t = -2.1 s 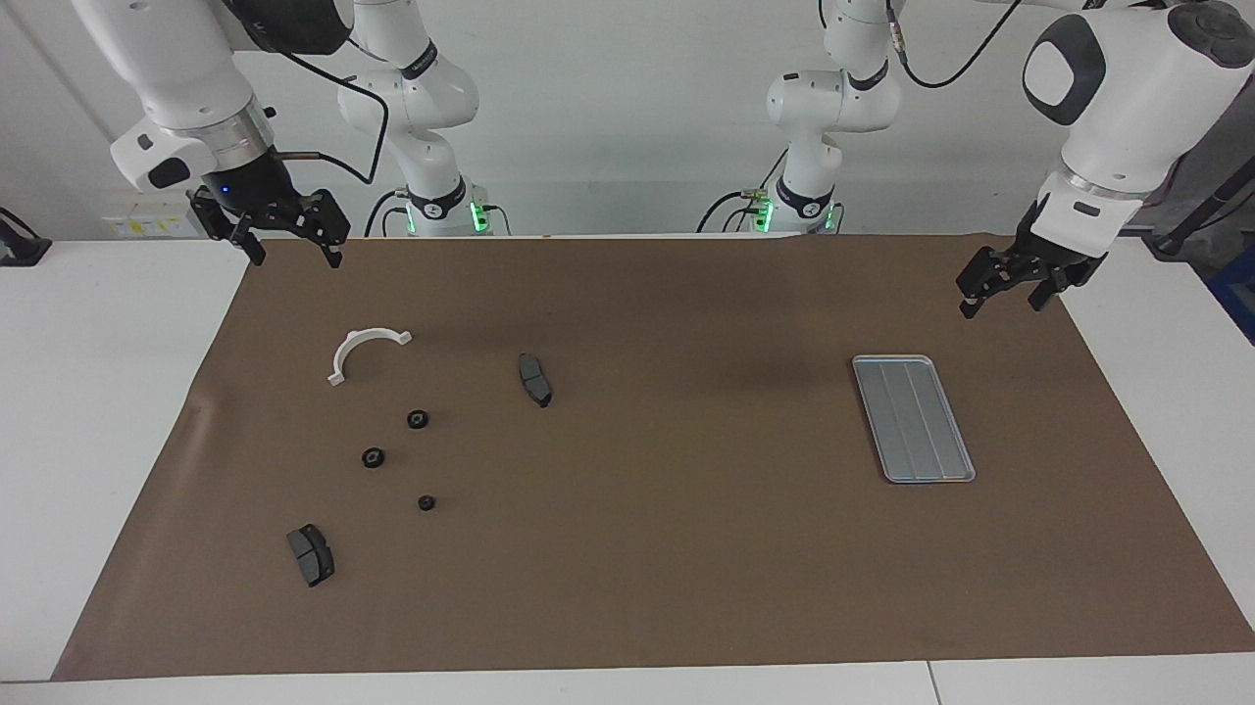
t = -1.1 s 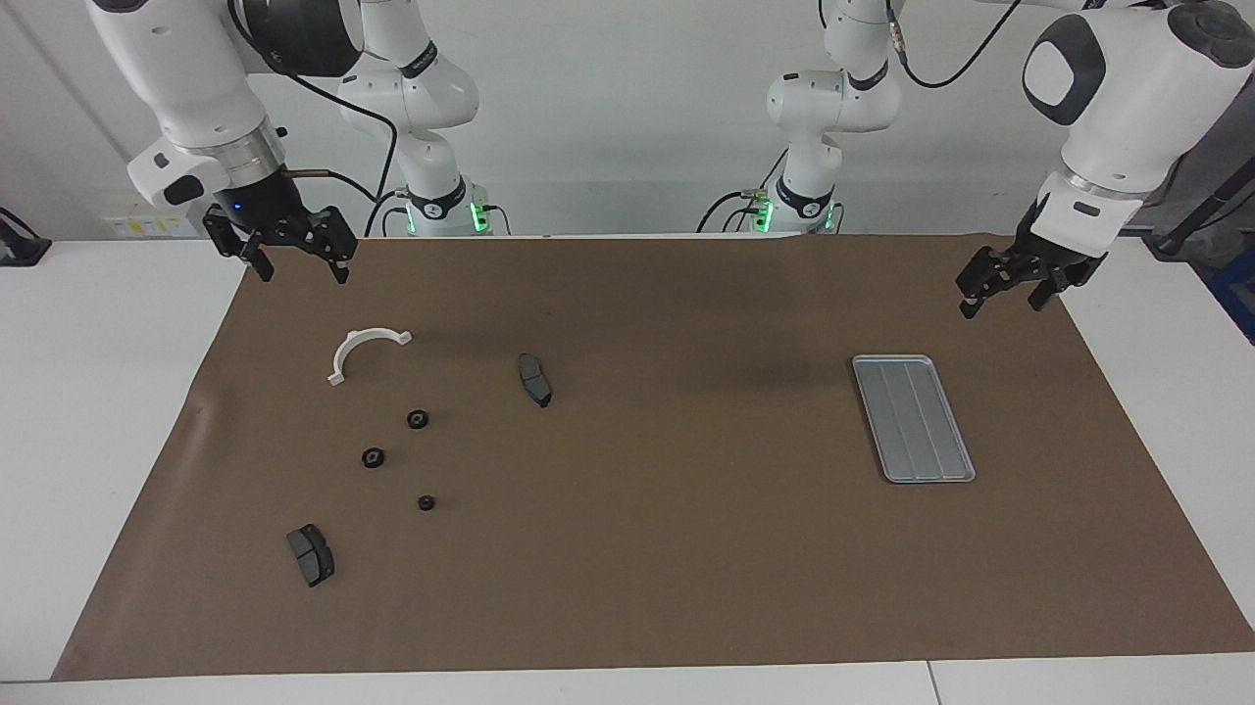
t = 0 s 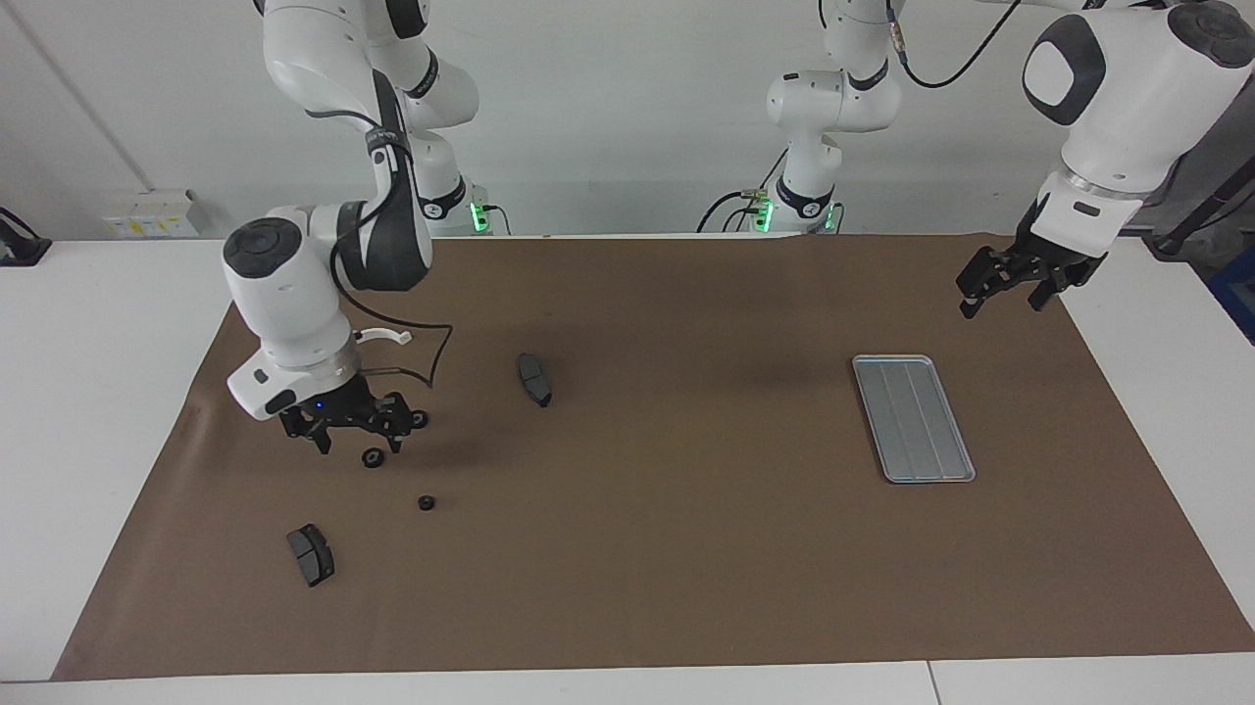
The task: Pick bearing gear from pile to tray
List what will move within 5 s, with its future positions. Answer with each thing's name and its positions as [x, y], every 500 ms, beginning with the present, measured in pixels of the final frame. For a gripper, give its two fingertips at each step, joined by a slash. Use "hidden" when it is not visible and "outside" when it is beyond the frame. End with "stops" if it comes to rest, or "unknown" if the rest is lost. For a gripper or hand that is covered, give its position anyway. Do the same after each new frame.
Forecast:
small black bearing gear: [426, 503] [426, 503] [426, 503] [426, 503] [426, 503] [426, 503] [426, 503] [425, 500] [433, 477] [525, 436] [645, 423]
robot's right gripper: [329, 450]/[394, 449] [377, 493]/[437, 491] [389, 508]/[447, 507] [410, 507]/[454, 506] [406, 503]/[449, 503] [404, 504]/[444, 504] [409, 505]/[439, 505] [416, 505]/[431, 505] [414, 474]/[430, 473] [516, 437]/[532, 438] [655, 424]/[669, 426]

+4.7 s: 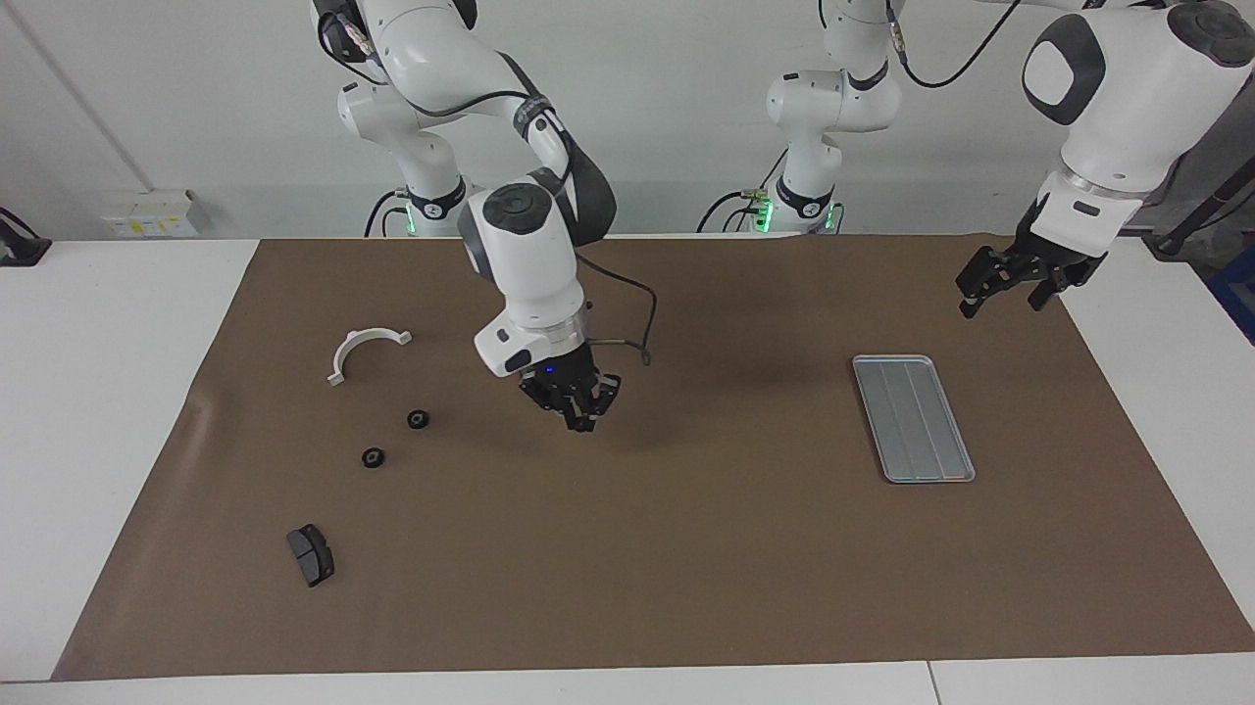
small black bearing gear: [582, 425] [688, 421] [676, 416] stops
robot's left gripper: [974, 310]/[1038, 302] [974, 310]/[1038, 302] [974, 309]/[1038, 302] [962, 308]/[1025, 301] [961, 306]/[1024, 299] [891, 322]/[953, 314] [779, 376]/[838, 367] [685, 408]/[741, 404] [662, 428]/[715, 426] [653, 421]/[700, 420] [652, 419]/[691, 419]
robot's right gripper: [575, 426]/[590, 427] [685, 423]/[698, 425] [674, 417]/[687, 419] [658, 412]/[691, 416] [546, 403]/[604, 414] [415, 425]/[476, 423] [388, 431]/[444, 418] [395, 423]/[447, 408] [389, 417]/[439, 402] [398, 418]/[436, 406] [401, 421]/[432, 412]

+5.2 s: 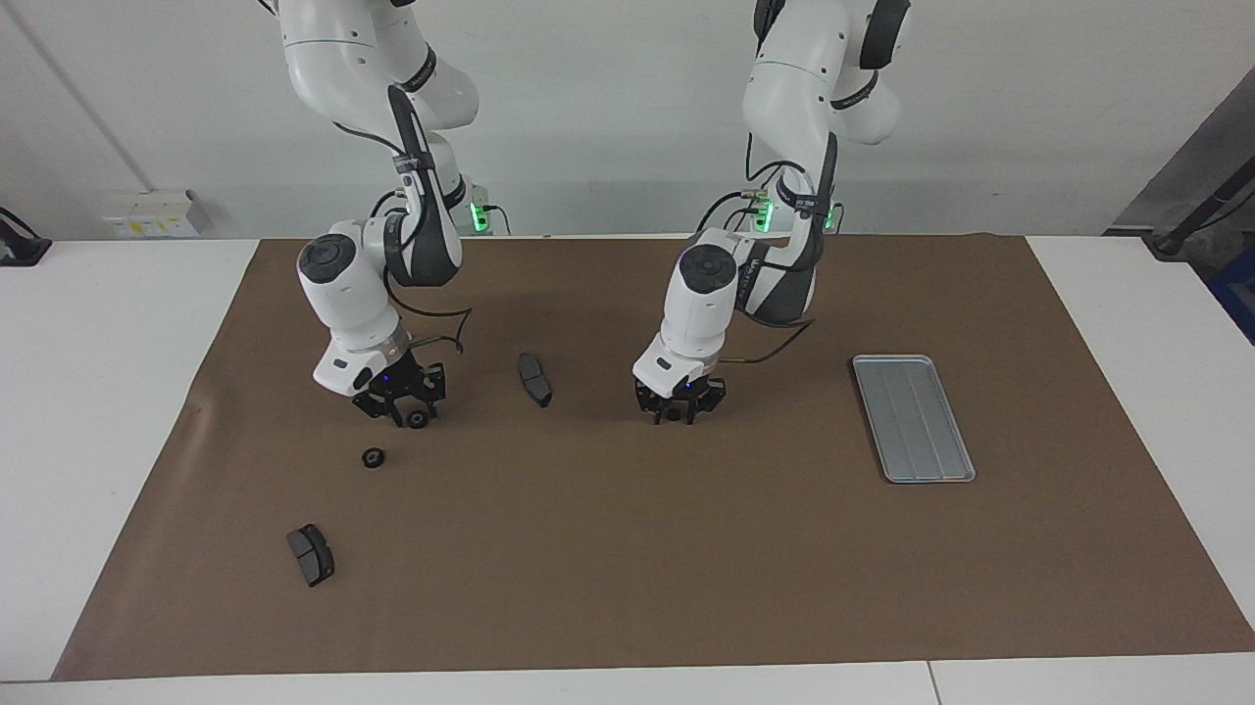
small black bearing gear: [673, 415] [673, 415] [677, 419] [801, 452] [904, 433] stops
black bearing gear: [418, 419] [418, 419] [418, 419] [418, 419] [422, 417] [460, 410] [562, 414] [640, 417] stops
robot's left gripper: [657, 420]/[689, 420] [666, 421]/[680, 421] [670, 425]/[684, 425] [799, 457]/[813, 455] [905, 438]/[919, 439] [907, 436]/[923, 437] [892, 435]/[937, 436] [828, 440]/[873, 437] [763, 440]/[803, 434] [741, 454]/[779, 445] [668, 454]/[706, 449]
robot's right gripper: [400, 424]/[432, 415] [401, 423]/[433, 414] [401, 422]/[433, 413] [405, 421]/[427, 415] [411, 420]/[430, 414] [446, 410]/[467, 408] [554, 411]/[575, 413] [643, 414]/[661, 418] [636, 414]/[656, 418] [602, 410]/[652, 420] [483, 417]/[540, 425]

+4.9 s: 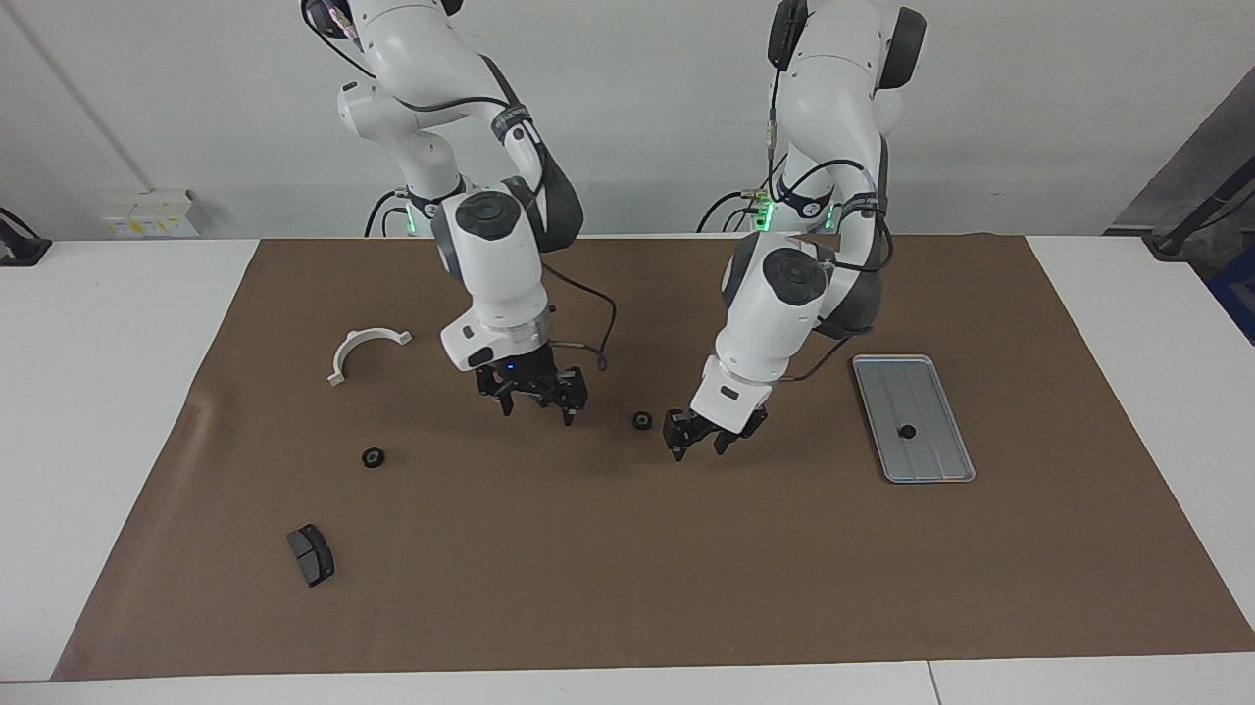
black bearing gear: [641, 421] [641, 421] [641, 421] [641, 421] [641, 421] [641, 421] [675, 424] [853, 419] [921, 406] [907, 394] [900, 392]
black bearing gear: [373, 458] [373, 458] [373, 458] [373, 458] [373, 458] [373, 458] [374, 458] [381, 458] [443, 442] [553, 419] [630, 411]
robot's left gripper: [678, 456]/[716, 450] [647, 442]/[685, 439] [625, 435]/[659, 434] [628, 431]/[660, 430] [626, 424]/[655, 423] [631, 421]/[651, 421] [662, 433]/[682, 431] [880, 429]/[901, 427] [931, 406]/[950, 406] [901, 385]/[919, 386] [894, 390]/[935, 392]
robot's right gripper: [507, 413]/[562, 422] [367, 444]/[429, 444] [336, 461]/[395, 456] [336, 465]/[393, 458] [347, 464]/[397, 457] [353, 463]/[393, 457] [357, 459]/[389, 454] [364, 459]/[385, 456] [421, 441]/[442, 442] [552, 418]/[571, 421] [639, 410]/[657, 414]

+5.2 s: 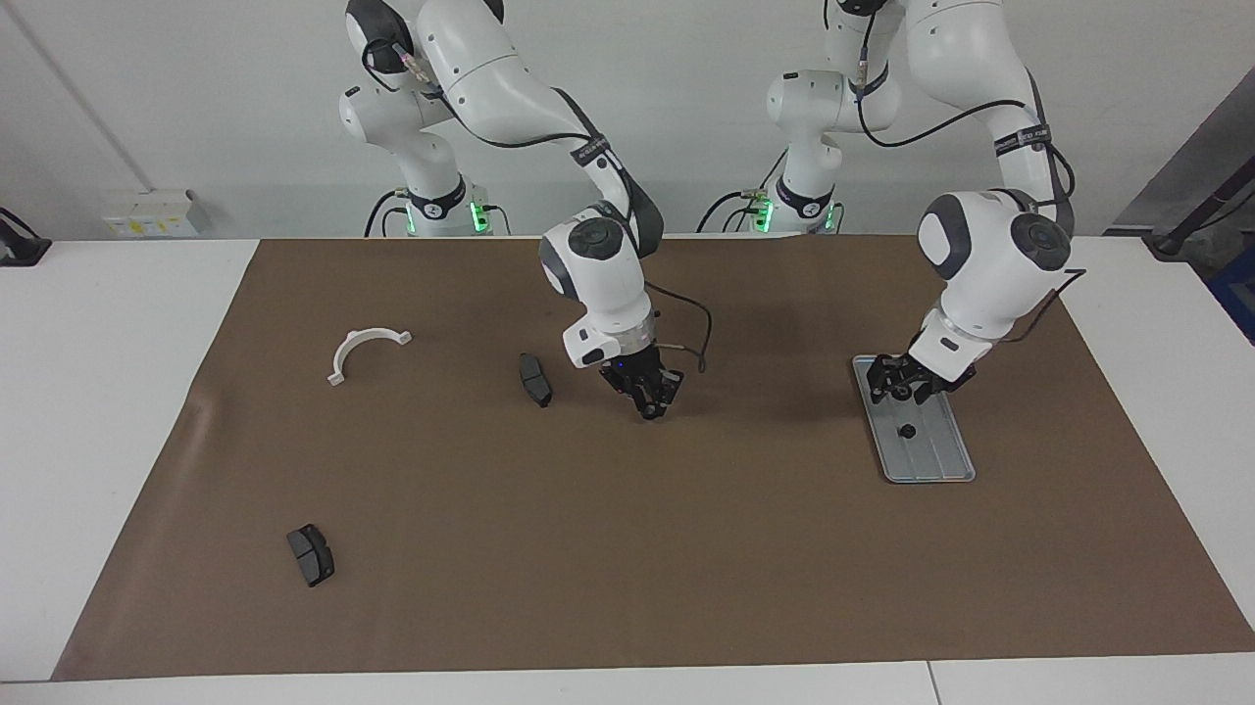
robot's left gripper: [878, 398]/[919, 398] [808, 406]/[846, 404] [729, 418]/[767, 418] [652, 422]/[687, 424] [636, 417]/[671, 421] [632, 416]/[666, 420] [624, 412]/[658, 416] stops
robot's right gripper: [644, 410]/[661, 414] [613, 410]/[658, 420] [491, 426]/[548, 434] [391, 413]/[453, 420] [333, 351]/[399, 359] [256, 300]/[328, 307] [255, 280]/[325, 286] [260, 269]/[330, 275] stops

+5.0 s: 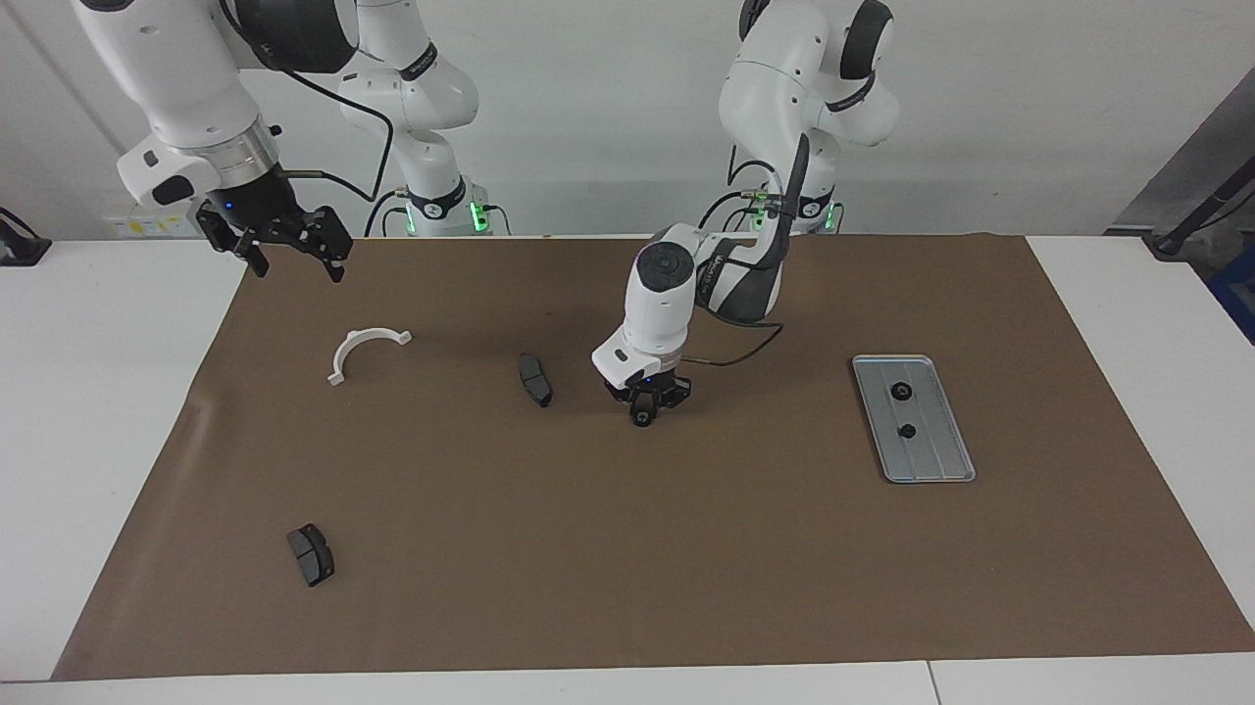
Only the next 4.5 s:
black bearing gear: [643, 417] [718, 450] [858, 432] [889, 402] [879, 404] stops
robot's left gripper: [634, 412]/[652, 414] [713, 445]/[732, 445] [856, 421]/[876, 421] [886, 394]/[904, 395] [877, 391]/[914, 394] [899, 369]/[944, 373] [956, 283]/[1011, 287] [958, 273]/[1026, 279] [965, 312]/[1032, 311] [964, 312]/[1030, 309]

